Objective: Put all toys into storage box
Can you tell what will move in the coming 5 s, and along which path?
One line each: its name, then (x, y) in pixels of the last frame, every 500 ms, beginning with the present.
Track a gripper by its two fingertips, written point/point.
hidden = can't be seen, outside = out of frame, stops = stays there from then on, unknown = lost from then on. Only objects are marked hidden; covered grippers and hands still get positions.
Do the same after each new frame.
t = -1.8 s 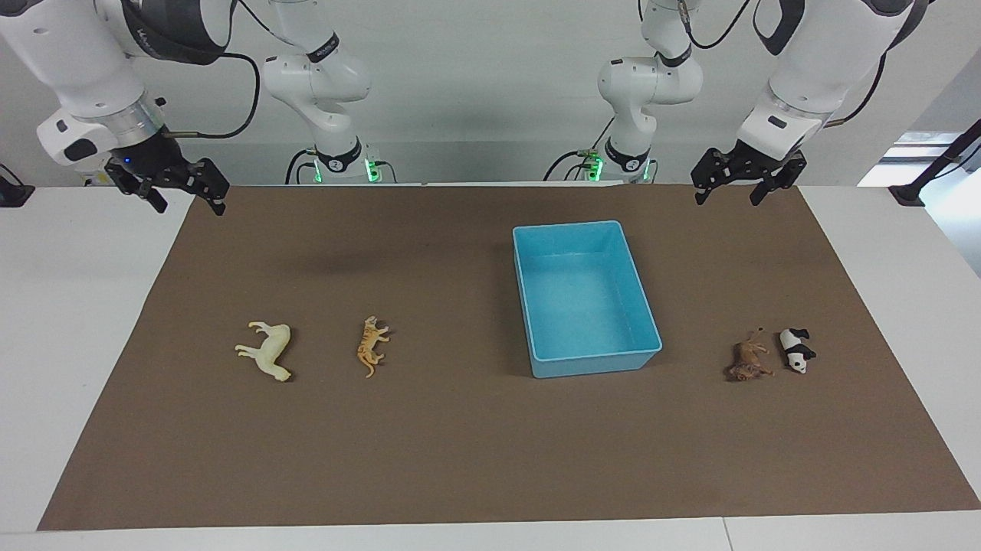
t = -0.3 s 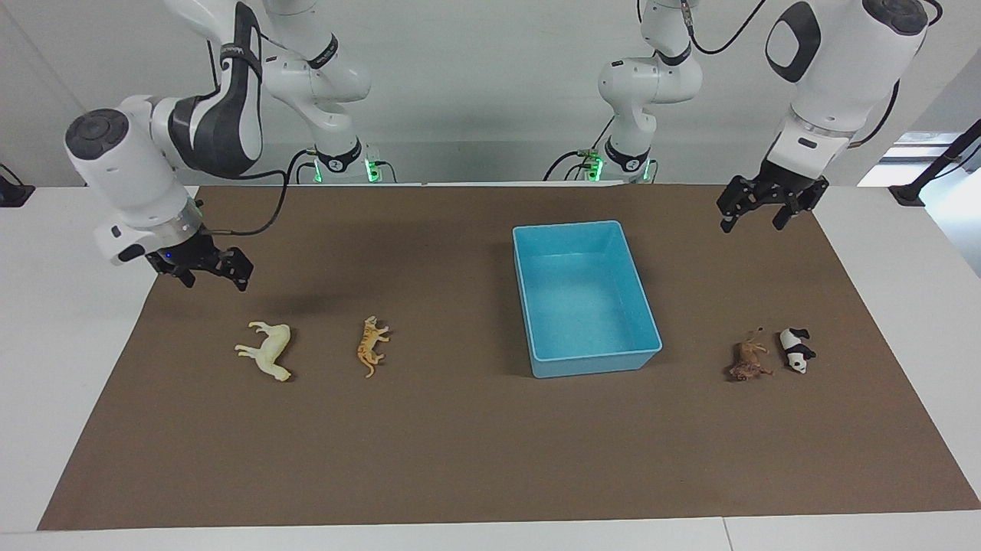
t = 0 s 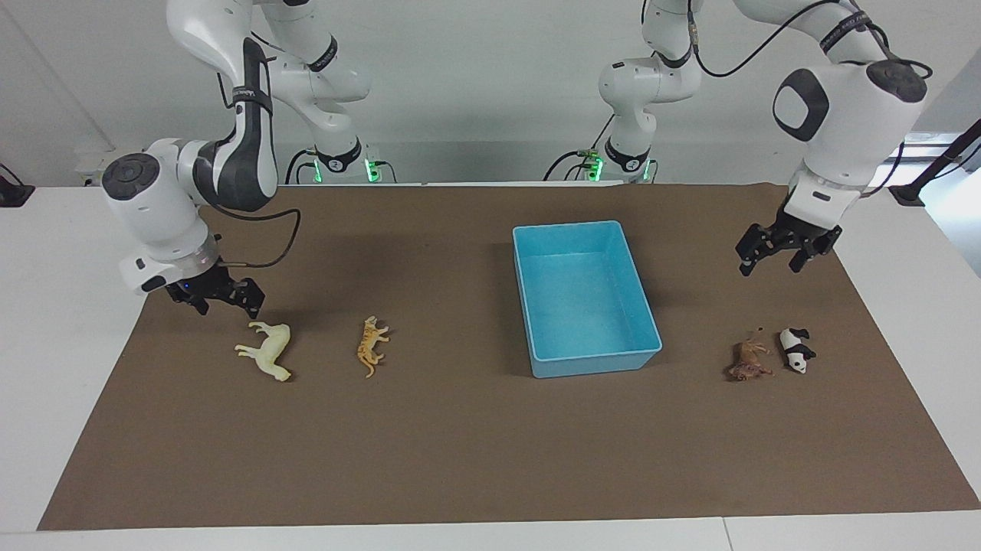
cream toy horse: (268, 350) (268, 350) (268, 350) (268, 351) (270, 352) (279, 353) (281, 352) (276, 351) (272, 348) (357, 315) (549, 274)
brown toy lion: (748, 360) (748, 360) (748, 361) (748, 363) (747, 364) (748, 355) (650, 289) (606, 283) (589, 294) stops
robot's left gripper: (749, 276)/(795, 271) (736, 344)/(779, 342) (743, 358)/(787, 357) (734, 362)/(777, 362) (730, 365)/(764, 365) (738, 358)/(741, 357) (633, 276)/(633, 276) (588, 268)/(614, 257) (614, 274)/(654, 256) (770, 302)/(819, 297) (783, 351)/(827, 347)
robot's right gripper: (206, 313)/(253, 317) (224, 333)/(270, 336) (243, 347)/(288, 348) (246, 348)/(290, 349) (246, 349)/(290, 350) (260, 347)/(303, 349) (263, 341)/(306, 344) (274, 347)/(296, 350) (281, 348)/(285, 348) (342, 319)/(346, 320) (563, 278)/(568, 278)

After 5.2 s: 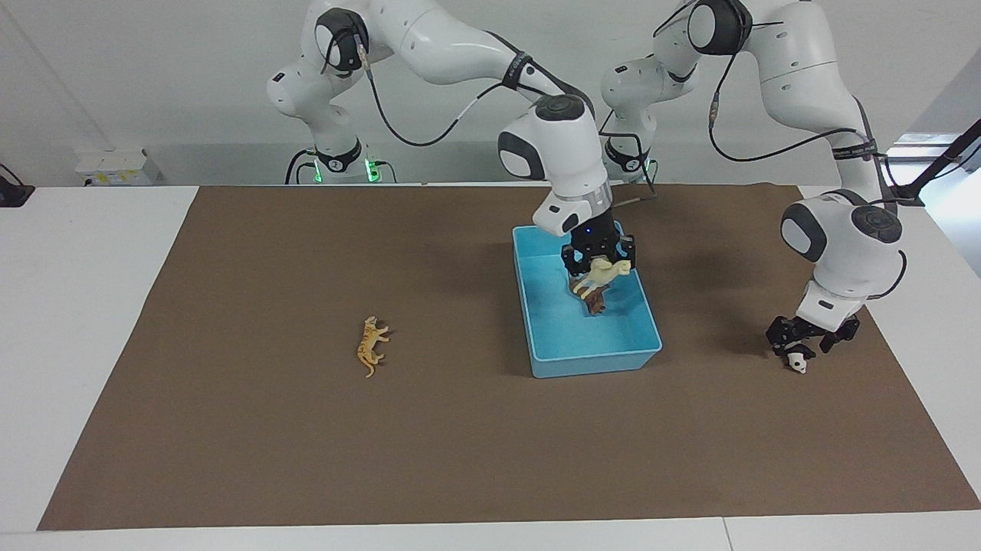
cream toy horse: (601, 275) (618, 318) (604, 323) stops
orange toy tiger: (371, 344) (371, 344) (371, 344) (371, 344) (370, 345) (370, 347) (373, 345) (506, 300) (591, 292) (555, 286) (556, 285)
brown toy lion: (589, 294) (589, 288) (586, 280) stops
black and white toy panda: (795, 349) (795, 350) (800, 352) (688, 323) (609, 318) (551, 328) stops
robot's left gripper: (781, 352)/(824, 349) (777, 353)/(815, 350) (789, 355)/(812, 353) (701, 328)/(723, 321) (585, 303)/(616, 289) (650, 283)/(692, 268) (711, 195)/(762, 191) (708, 202)/(758, 199) stops
robot's right gripper: (604, 283)/(608, 283) (595, 287)/(629, 286) (521, 298)/(569, 307) (369, 352)/(413, 368) (347, 349)/(387, 360) (345, 352)/(385, 358) (359, 351)/(383, 355) (492, 305)/(521, 307) (583, 304)/(610, 300) (575, 290)/(622, 290) (421, 296)/(474, 304)

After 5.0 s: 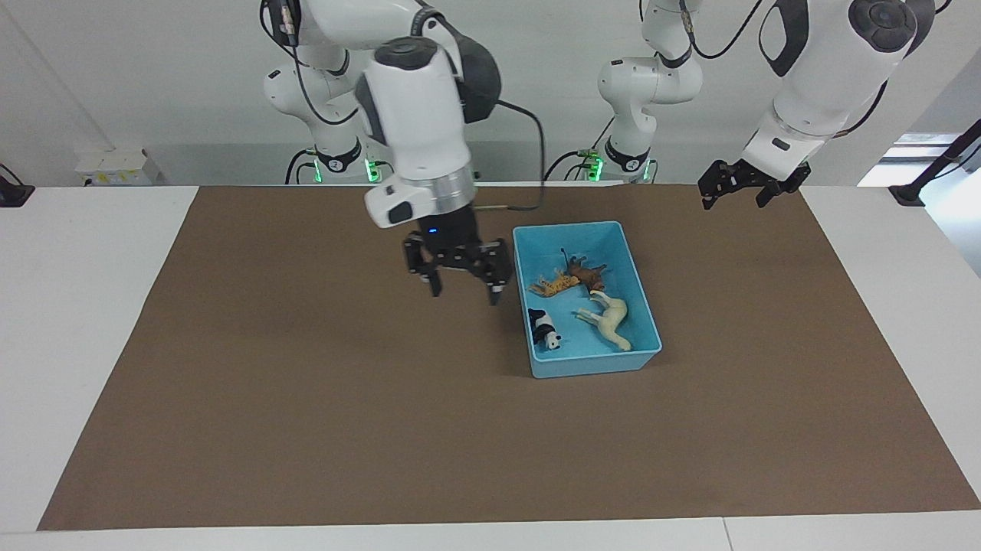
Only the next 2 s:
robot's right gripper: (430, 295)/(483, 303) (240, 318)/(298, 318) (173, 263)/(226, 263) (163, 203)/(222, 203) unknown

